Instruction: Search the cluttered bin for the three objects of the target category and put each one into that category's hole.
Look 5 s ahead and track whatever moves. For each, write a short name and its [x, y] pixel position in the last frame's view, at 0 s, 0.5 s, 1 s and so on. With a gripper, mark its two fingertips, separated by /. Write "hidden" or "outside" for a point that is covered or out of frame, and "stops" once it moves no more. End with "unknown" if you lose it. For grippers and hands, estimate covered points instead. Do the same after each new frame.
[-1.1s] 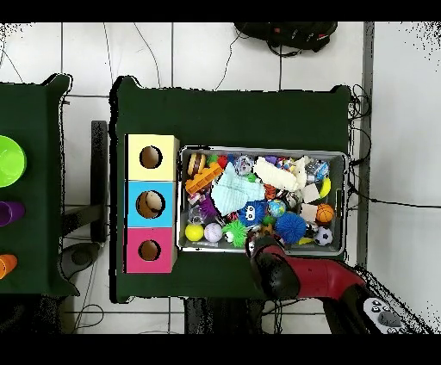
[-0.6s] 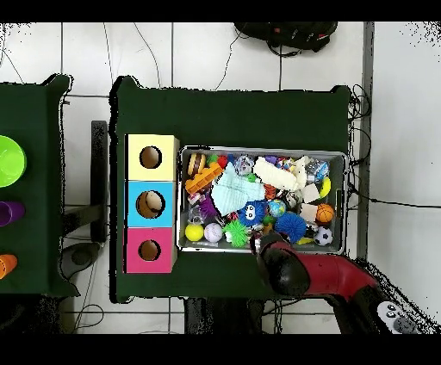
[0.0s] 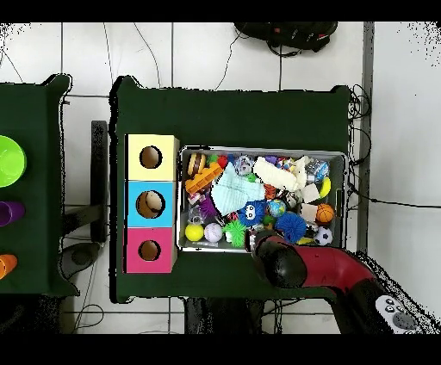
robot gripper: [252, 237]/[269, 233] [253, 237]/[270, 233] [259, 237]/[276, 233] [266, 235]/[282, 232] [264, 229]/[280, 227] [260, 225]/[277, 225] [259, 228]/[276, 228] [255, 231]/[272, 233] [242, 230]/[260, 234] [239, 231]/[257, 235] [246, 233]/[264, 237]

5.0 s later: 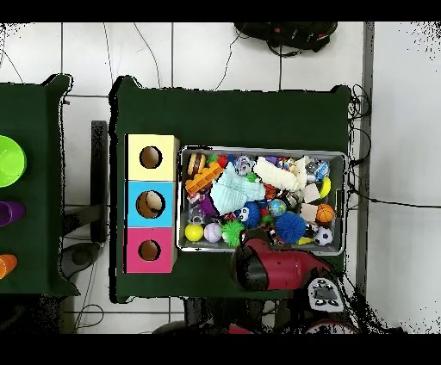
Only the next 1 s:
robot gripper: [247, 233]/[265, 237] [265, 233]/[283, 237] [262, 234]/[280, 238]

